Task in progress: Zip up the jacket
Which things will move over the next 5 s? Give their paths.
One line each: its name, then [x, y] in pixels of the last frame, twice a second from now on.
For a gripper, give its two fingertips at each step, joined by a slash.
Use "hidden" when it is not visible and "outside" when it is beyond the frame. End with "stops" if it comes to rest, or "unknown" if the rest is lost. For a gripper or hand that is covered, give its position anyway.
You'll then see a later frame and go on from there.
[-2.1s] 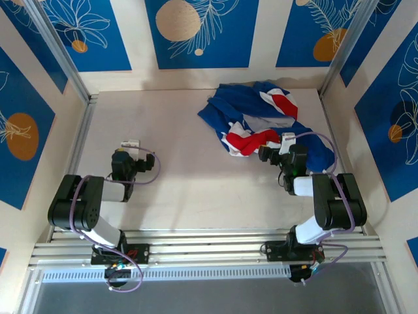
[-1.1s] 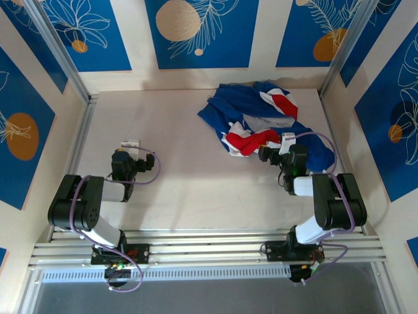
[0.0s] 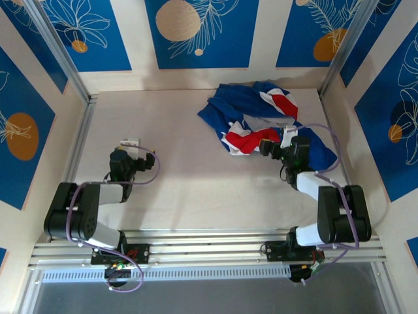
blue, red and white hooded jacket: [265, 124] [265, 125] [264, 126] [236, 159] [230, 167] [221, 161] [205, 148] [207, 147] [204, 146] [200, 146] [199, 145]
robot's left gripper: [127, 148]/[150, 150] [131, 138]/[152, 140] [134, 146]/[155, 144] [137, 154]/[155, 153] [180, 154]/[190, 156] [175, 163]/[183, 162] [174, 181]/[183, 179] [184, 175]/[194, 172] [191, 166]/[202, 164] [184, 166]/[194, 163] [178, 168]/[187, 164]
robot's right gripper: [264, 140]/[285, 140] [250, 115]/[267, 116] [218, 131]/[227, 131] [192, 188]/[201, 185] [218, 184]/[228, 184] [229, 174]/[237, 176] [208, 140]/[215, 141] [228, 129]/[236, 130] [255, 170]/[263, 176] [250, 159]/[250, 159] [272, 137]/[274, 138]

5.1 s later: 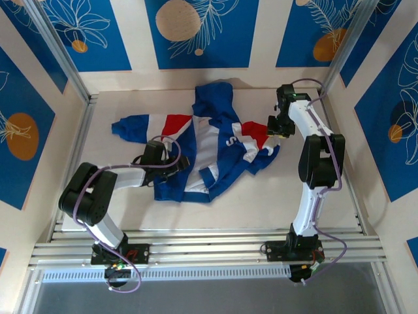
robot's left gripper: [178, 168]/[187, 164] [179, 170]/[188, 165] [188, 175]/[197, 171] [186, 175]/[196, 170] [185, 174]/[195, 170] [186, 173]/[196, 169] [187, 172]/[197, 168] [181, 172]/[191, 168] [193, 173]/[203, 173] [214, 149]/[223, 147] [226, 146]/[233, 144]
robot's right gripper: [271, 135]/[278, 136] [242, 167]/[252, 169] [233, 157]/[242, 159] [236, 156]/[246, 158] [230, 175]/[233, 175] [254, 161]/[254, 161] [235, 172]/[235, 172] [213, 176]/[221, 175] [239, 186]/[243, 187] [233, 188]/[240, 189] [230, 195]/[234, 195]

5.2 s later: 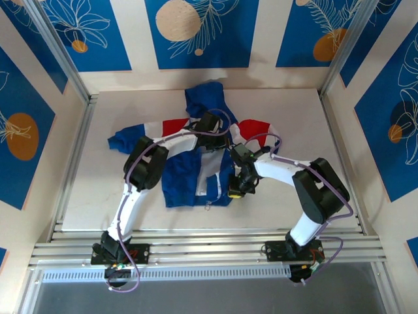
blue, red and white hooded jacket: [199, 147] [197, 149] [197, 151] [197, 152] [197, 152] [197, 152] [196, 154] stops
robot's left gripper: [227, 145]/[227, 145] [206, 127]/[206, 127] [200, 132]/[201, 132] [191, 129]/[198, 127] [182, 192]/[191, 190] [194, 203]/[202, 202] [188, 206]/[190, 205] [180, 203]/[189, 201] [192, 204]/[203, 204] [189, 201]/[190, 201] [174, 204]/[175, 204]
robot's right gripper: [232, 196]/[233, 196] [242, 198]/[242, 198] [247, 194]/[249, 195] [235, 190]/[239, 190] [213, 194]/[215, 194] [203, 192]/[209, 193] [196, 191]/[204, 193] [194, 188]/[202, 190] [215, 181]/[216, 181] [213, 192]/[215, 192] [205, 184]/[210, 185]

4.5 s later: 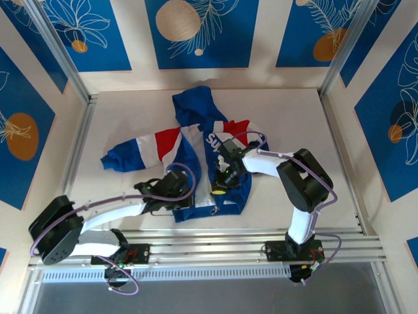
robot's left gripper: [190, 201]/[190, 201] [174, 204]/[175, 204] [173, 203]/[173, 203] [172, 203]/[173, 201] [174, 192]/[179, 190] [176, 208]/[180, 206] [179, 195]/[188, 193] [190, 196]/[194, 195] [191, 196]/[191, 196] [185, 199]/[185, 199] [182, 201]/[182, 201]
robot's right gripper: [213, 192]/[215, 192] [206, 185]/[211, 185] [182, 189]/[190, 189] [177, 191]/[177, 191] [186, 186]/[191, 186] [195, 197]/[198, 197] [193, 190]/[194, 190] [187, 185]/[188, 185] [193, 184]/[199, 185] [217, 190]/[227, 190] [209, 184]/[209, 184]

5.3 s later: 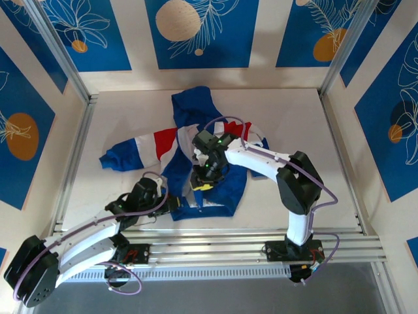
robot's left gripper: [178, 202]/[179, 202] [175, 203]/[175, 202] [174, 203]/[174, 203] [173, 205]/[173, 205] [173, 205]/[174, 205] [175, 204]/[176, 204] [180, 203]/[180, 203] [190, 189]/[191, 189] [197, 181]/[198, 181] [202, 182]/[202, 182] [203, 182]/[203, 182]
robot's right gripper: [195, 189]/[202, 189] [199, 196]/[204, 195] [203, 207]/[210, 207] [200, 201]/[200, 201] [213, 176]/[213, 176] [230, 176]/[230, 176] [220, 205]/[220, 205] [214, 193]/[215, 193] [214, 187]/[215, 187] stops

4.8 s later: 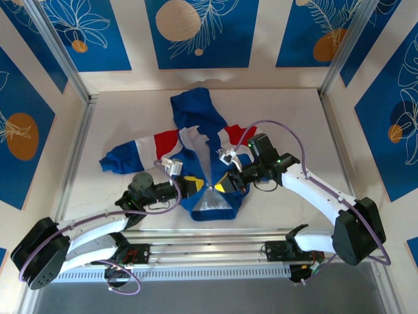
robot's left gripper: [203, 182]/[203, 182] [203, 182]/[203, 183] [202, 185]/[202, 185] [194, 180]/[195, 180] [204, 182]/[204, 182] [204, 181]/[204, 181] [198, 173]/[198, 173] [204, 174]/[204, 174] stops
robot's right gripper: [216, 187]/[216, 187] [216, 186]/[216, 186] [215, 184]/[215, 184] [215, 183]/[215, 183] [214, 179]/[214, 179] [217, 172]/[218, 172] [218, 178]/[218, 178] [217, 177]/[217, 176] stops

